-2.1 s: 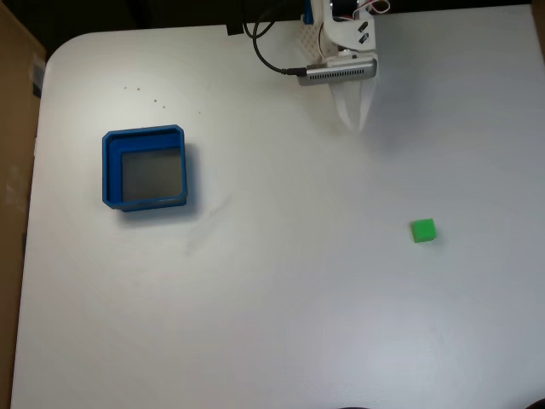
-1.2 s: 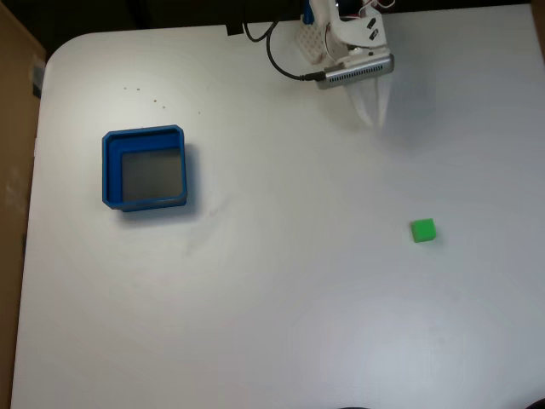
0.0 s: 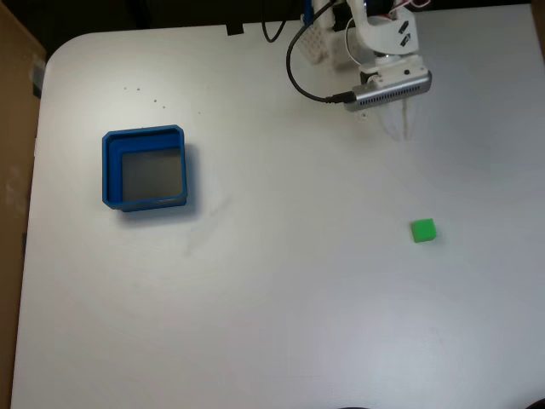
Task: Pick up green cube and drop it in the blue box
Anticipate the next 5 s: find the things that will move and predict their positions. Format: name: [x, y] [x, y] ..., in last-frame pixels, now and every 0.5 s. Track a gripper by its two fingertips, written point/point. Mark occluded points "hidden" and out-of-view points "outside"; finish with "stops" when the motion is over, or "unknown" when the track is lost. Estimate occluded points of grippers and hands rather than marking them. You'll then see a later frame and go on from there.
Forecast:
white robot gripper: [399, 141]/[406, 140] [425, 153]/[441, 147] [411, 175]/[456, 161] [412, 186]/[456, 172] [413, 197]/[457, 182] [411, 210]/[456, 196] [402, 228]/[446, 218] [400, 236]/[441, 227] [399, 238]/[440, 229] [403, 238]/[443, 229] [406, 238]/[445, 228]

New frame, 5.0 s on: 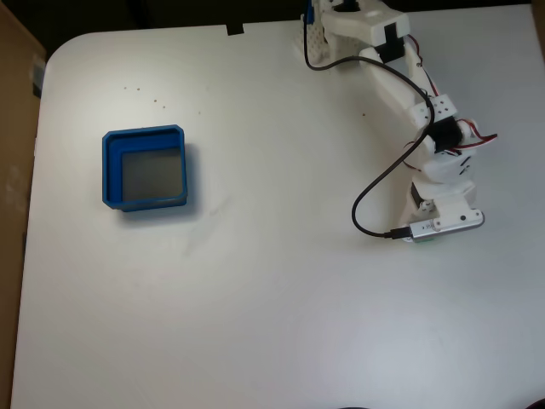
green cube: [423, 230] [423, 230] [423, 230] [425, 230] [428, 229] [427, 227] [426, 217] [379, 193] [281, 172] [203, 159] [163, 149]
white robot gripper: [406, 238]/[445, 228] [403, 239]/[443, 230] [404, 239]/[443, 230] [410, 238]/[442, 230] [418, 235]/[441, 230] [416, 233]/[439, 228] [416, 223]/[438, 219] [369, 197]/[391, 197] [271, 172]/[291, 179] [194, 156]/[211, 169] [156, 144]/[169, 160]

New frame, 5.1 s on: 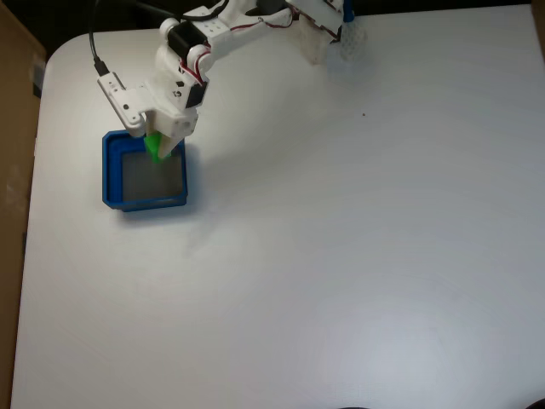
green cube: [155, 147] [135, 153] [129, 164] [131, 167] [132, 175] stops
white robot gripper: [148, 141]/[161, 158] [129, 147]/[140, 164] [122, 157]/[133, 175] [125, 159]/[136, 177] [123, 155]/[136, 176] [121, 150]/[136, 176] [131, 142]/[146, 168] [162, 116]/[174, 136] [189, 105]/[198, 119] [214, 98]/[221, 108] [239, 91]/[244, 96]

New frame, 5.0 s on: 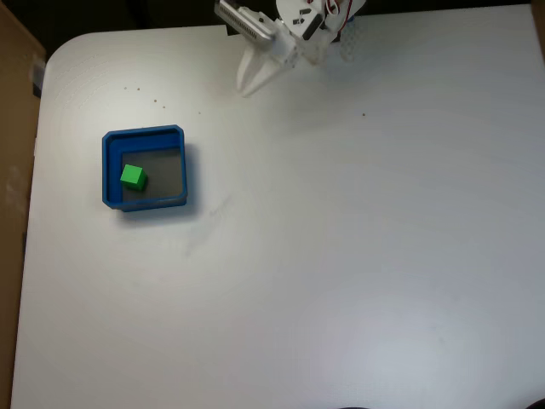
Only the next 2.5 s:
white robot gripper: [239, 91]/[244, 96] [285, 106]/[292, 110] [330, 121]/[339, 124] [358, 129]/[368, 132] stops

